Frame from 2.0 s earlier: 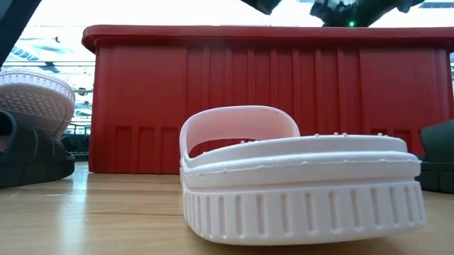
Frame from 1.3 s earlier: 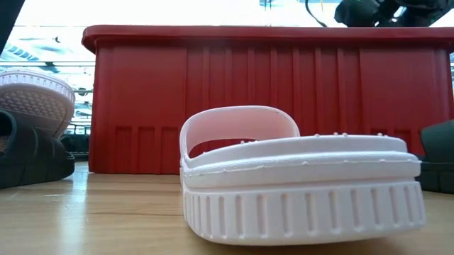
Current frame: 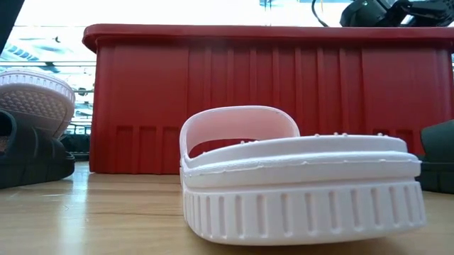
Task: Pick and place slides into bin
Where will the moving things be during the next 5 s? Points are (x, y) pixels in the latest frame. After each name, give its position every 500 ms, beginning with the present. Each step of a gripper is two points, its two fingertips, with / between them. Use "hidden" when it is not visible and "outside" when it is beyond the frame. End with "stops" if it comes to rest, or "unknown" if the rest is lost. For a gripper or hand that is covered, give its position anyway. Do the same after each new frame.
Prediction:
left gripper: outside (250, 47)/(241, 47) (240, 59)/(230, 59) (240, 59)/(230, 59) (239, 59)/(229, 59) (239, 59)/(229, 59) (239, 59)/(229, 59) (239, 59)/(229, 59) (237, 62)/(227, 62) (235, 65)/(225, 65) (235, 65)/(225, 65)
right gripper: (382, 86)/(390, 86) (380, 86)/(389, 86) (377, 86)/(386, 86) (377, 86)/(386, 86) (372, 75)/(382, 75) (344, 60)/(356, 60) (314, 54)/(328, 54) (312, 64)/(326, 64) (311, 76)/(324, 76) (313, 86)/(325, 86) (318, 91)/(329, 91)

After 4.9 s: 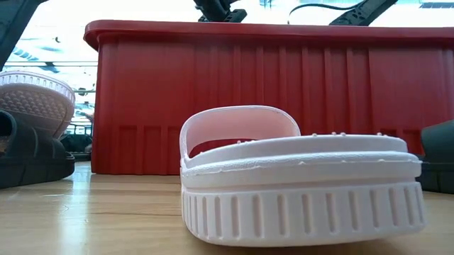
left gripper: (235, 65)/(225, 65) (235, 65)/(225, 65) (235, 65)/(225, 65) (235, 65)/(225, 65) (235, 65)/(225, 65) (224, 53)/(215, 53) (183, 25)/(178, 24) outside outside (8, 62)/(1, 57) (8, 83)/(14, 79)
right gripper: (316, 91)/(328, 91) (322, 92)/(332, 92) (323, 90)/(332, 90) (323, 89)/(332, 89) (323, 89)/(333, 89) (327, 76)/(338, 76) (321, 49)/(331, 49) (314, 12)/(331, 13) outside outside outside

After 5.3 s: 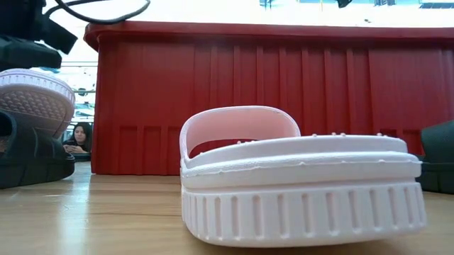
pink slide sandal: (30, 108) (29, 110) (28, 110) (28, 102) (28, 97) hidden hidden hidden (197, 4) (196, 7) hidden
left gripper: (7, 101)/(25, 98) (6, 107)/(21, 105) (6, 110)/(12, 109) (6, 103)/(11, 102) (6, 99)/(11, 98) outside outside outside outside outside outside

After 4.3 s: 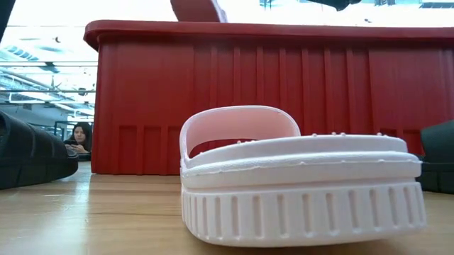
left gripper: outside outside outside (233, 79)/(227, 79) (233, 80)/(226, 80) (234, 80)/(225, 80) (236, 79)/(224, 79) (239, 77)/(223, 77) (228, 66)/(211, 66) (208, 23)/(199, 22) outside

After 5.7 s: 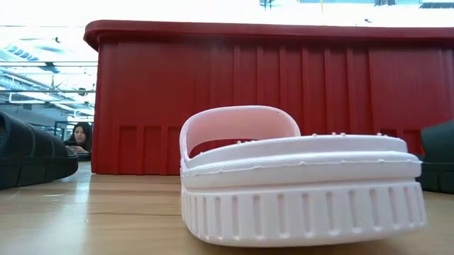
pink slide sandal: (292, 179) (292, 179) (292, 179) (292, 179) (292, 179) (273, 172) (202, 135) (233, 96) (264, 57) (279, 16) hidden
left gripper: outside (209, 18)/(128, 13) (201, 58)/(128, 41) (206, 106)/(142, 74) (213, 108)/(174, 93) (203, 120)/(183, 112) (189, 114)/(180, 112) (202, 77)/(194, 75) (216, 40)/(207, 39) outside outside

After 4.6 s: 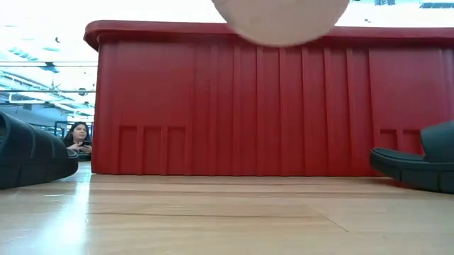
pink slide sandal: (280, 7) hidden (219, 4) hidden hidden hidden hidden hidden hidden hidden hidden
left gripper: outside outside outside outside (199, 67)/(192, 67) (201, 77)/(194, 77) (201, 82)/(194, 82) (201, 85)/(194, 85) (203, 86)/(193, 86) (207, 84)/(190, 84) (211, 81)/(187, 81)

